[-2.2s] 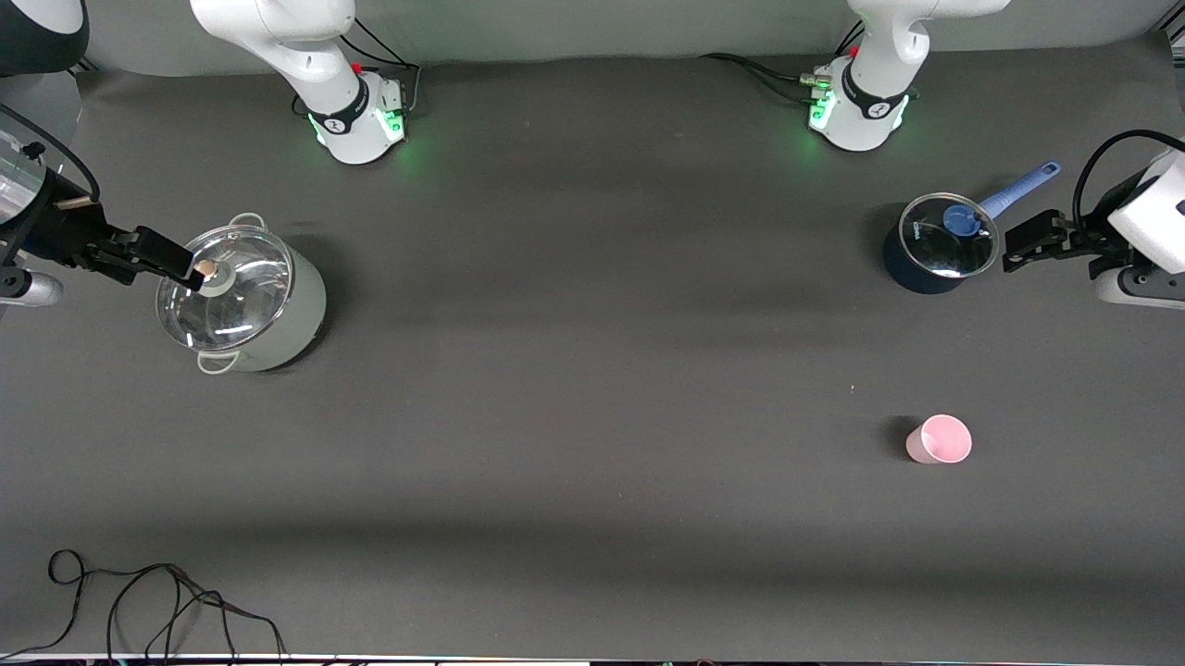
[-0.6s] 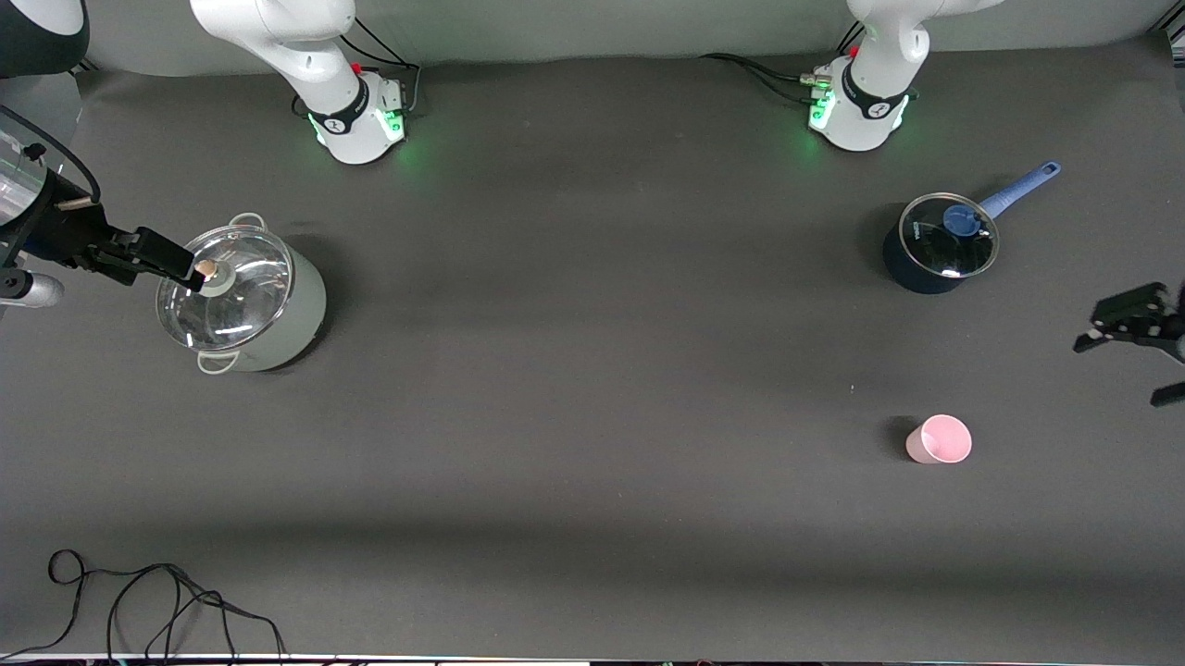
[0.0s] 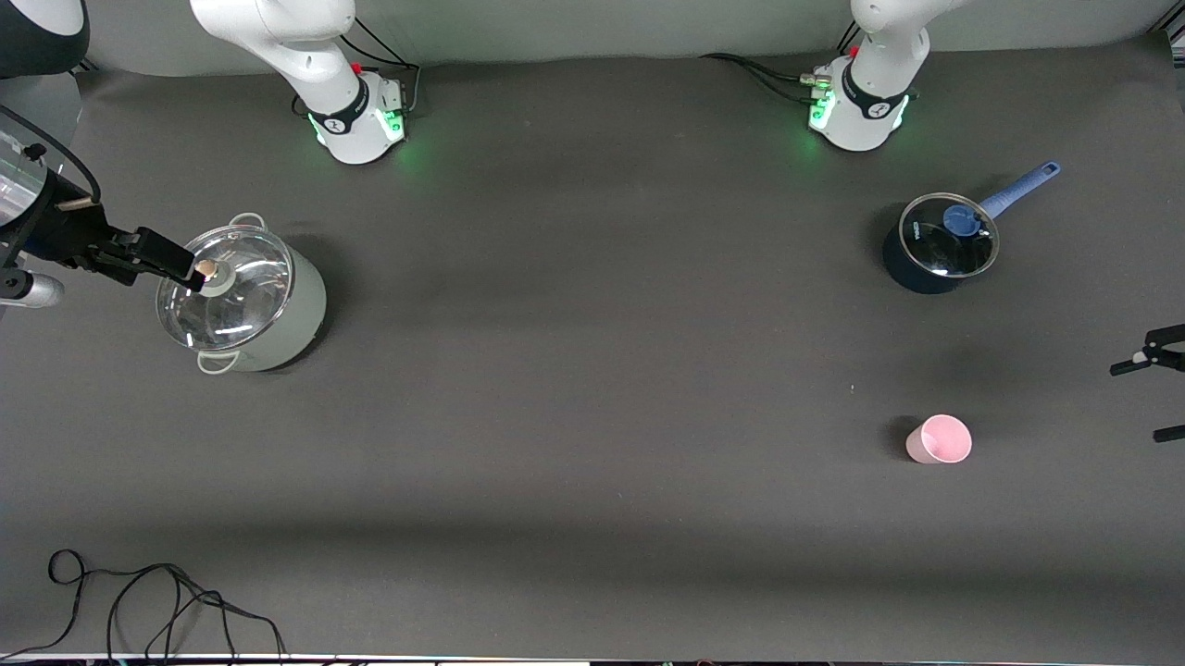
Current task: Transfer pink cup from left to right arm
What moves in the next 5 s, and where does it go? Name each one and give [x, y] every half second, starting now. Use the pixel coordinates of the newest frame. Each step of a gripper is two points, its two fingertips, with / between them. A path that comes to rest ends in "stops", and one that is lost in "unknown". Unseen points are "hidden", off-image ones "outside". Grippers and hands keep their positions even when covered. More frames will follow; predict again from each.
pink cup: [939, 440] [939, 440] [939, 440] [939, 440] [939, 440] [938, 444] [934, 455] [930, 466] [852, 428] [739, 366] [639, 320]
robot's left gripper: [1112, 374]/[1153, 435] [1060, 380]/[1087, 435] [995, 404]/[1024, 453] [958, 416]/[985, 464] [929, 423]/[955, 470] [913, 428]/[938, 474] [909, 437]/[927, 469] [894, 458]/[915, 493] [822, 420]/[846, 458] [707, 363]/[729, 403] [615, 321]/[640, 364]
robot's right gripper: [137, 279]/[199, 285] [139, 281]/[201, 287] [141, 284]/[202, 290] [140, 285]/[201, 292] [133, 288]/[195, 294] [133, 291]/[195, 297] [133, 291]/[195, 297] [133, 288]/[195, 294] [133, 286]/[194, 295] [172, 272]/[213, 303] [268, 239]/[290, 290]

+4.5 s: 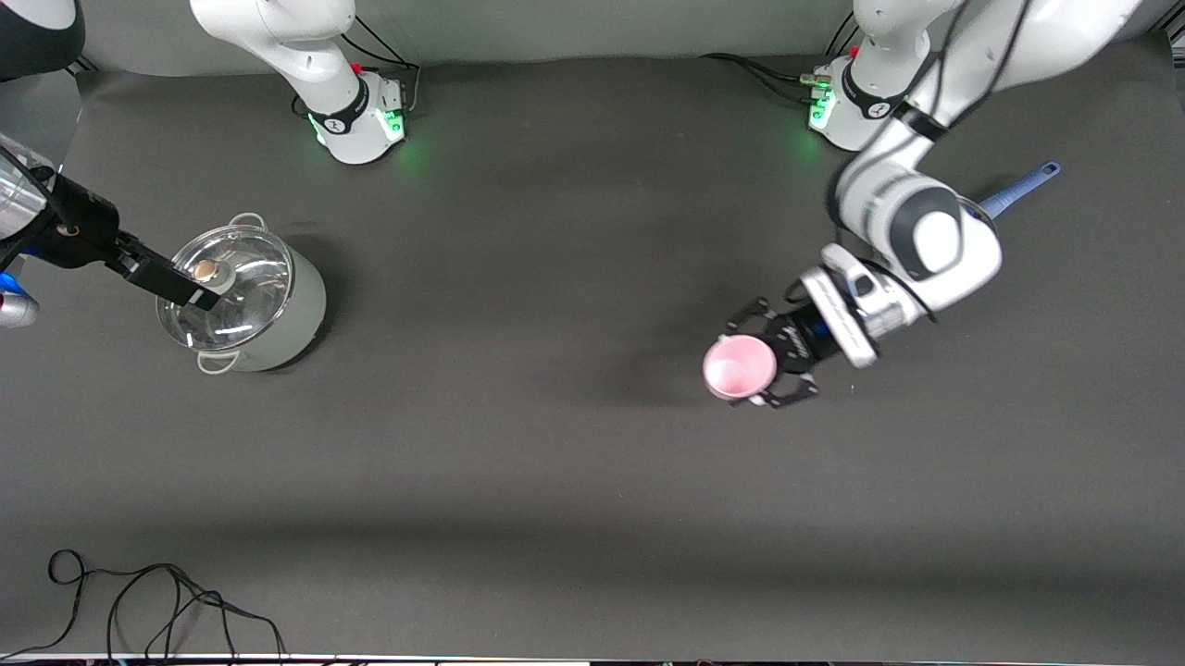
pink cup: [739, 366] [639, 320] [594, 301] [578, 295] [578, 297] [580, 298] [581, 301] [581, 303] [520, 319] [435, 342] [312, 357]
robot's left gripper: [707, 363]/[729, 403] [615, 321]/[640, 364] [556, 288]/[583, 330] [557, 293]/[584, 335] [558, 295]/[585, 336] [560, 298]/[587, 340] [561, 299]/[588, 341] [563, 301]/[591, 344] [563, 292]/[603, 351] [607, 332]/[651, 389] [661, 348]/[706, 404]
robot's right gripper: [172, 272]/[213, 303] [268, 239]/[290, 290] [444, 211]/[461, 272] [514, 176]/[536, 234] [532, 216]/[558, 270] [554, 254]/[581, 306] [570, 280]/[576, 292] [572, 282]/[575, 288] [561, 293]/[562, 295] [454, 336]/[457, 337] [270, 350]/[273, 351]

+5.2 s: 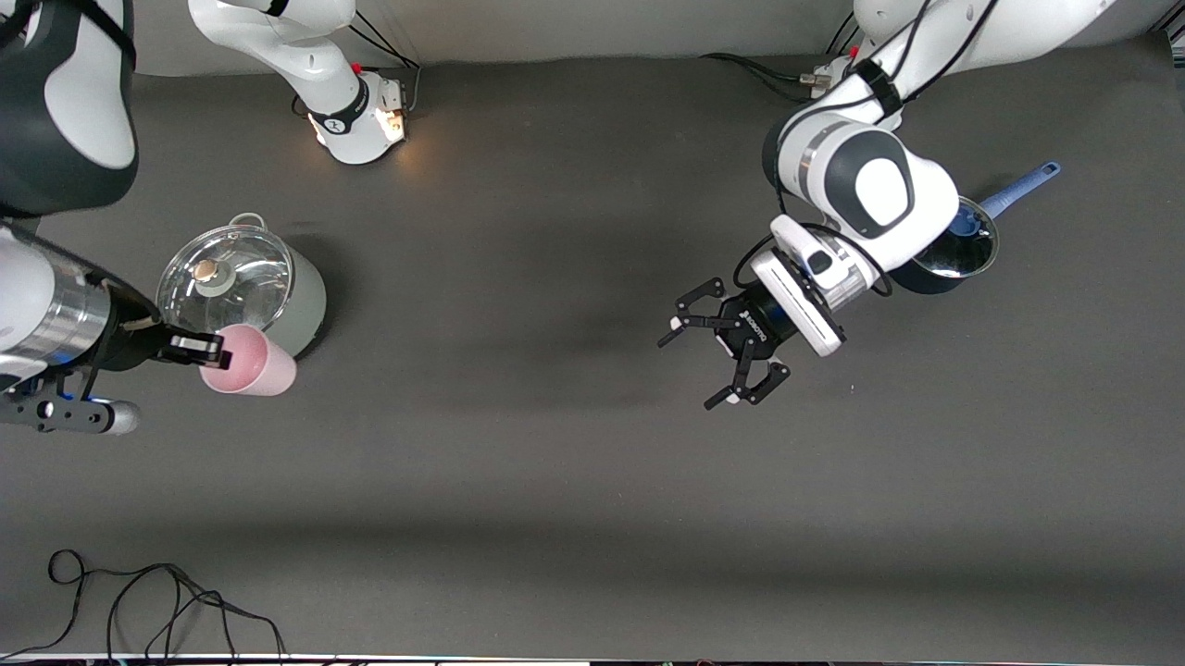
pink cup: [246, 361] [267, 403] [295, 408] [323, 412] [336, 415] stops
robot's left gripper: [660, 349]/[704, 406] [679, 355]/[712, 415] [715, 338]/[734, 397] [833, 277]/[852, 322] [936, 270]/[980, 301] [1010, 272]/[1075, 285] [1030, 268]/[1107, 268] [1022, 281]/[1096, 275] [1002, 274]/[1079, 270] [992, 279]/[1069, 280] [995, 280]/[1072, 282]
robot's right gripper: [224, 360]/[227, 361] [246, 404]/[249, 404] [288, 418]/[291, 418] [310, 415]/[312, 415] [320, 416]/[322, 416] [303, 415]/[334, 419] [260, 392]/[311, 398] [191, 325]/[249, 330] [139, 265]/[202, 270] stops

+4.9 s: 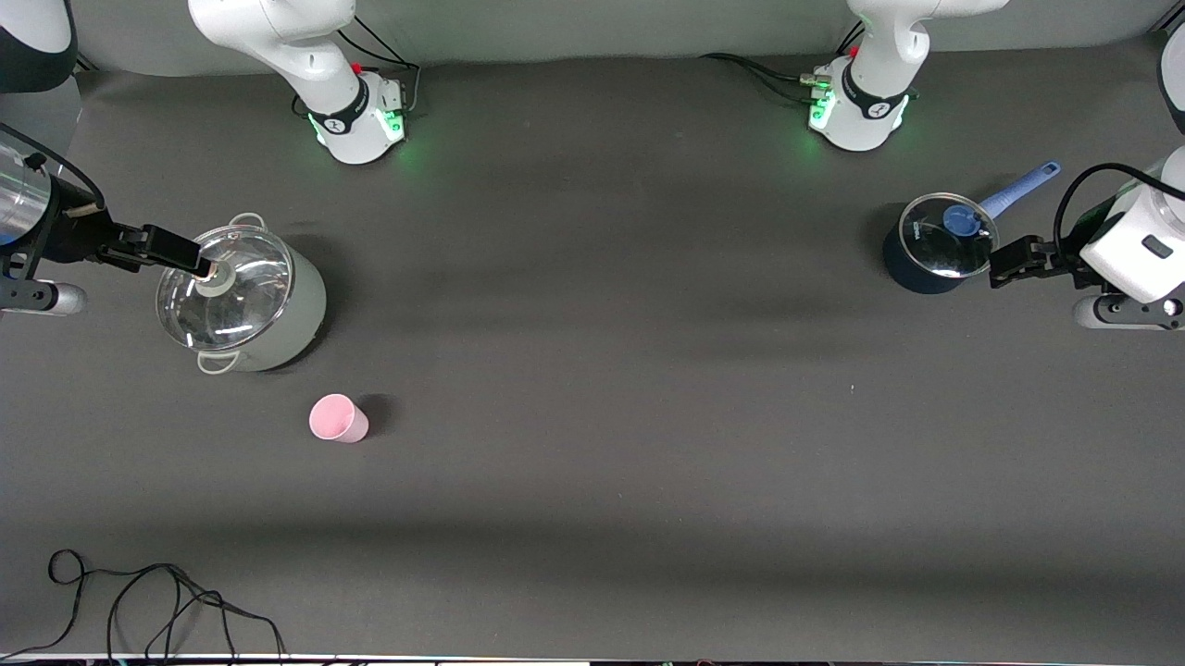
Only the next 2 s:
robot's right gripper: [142, 265]/[206, 270] [129, 266]/[193, 271] [115, 262]/[179, 265] [111, 260]/[177, 262] [128, 262]/[193, 263]

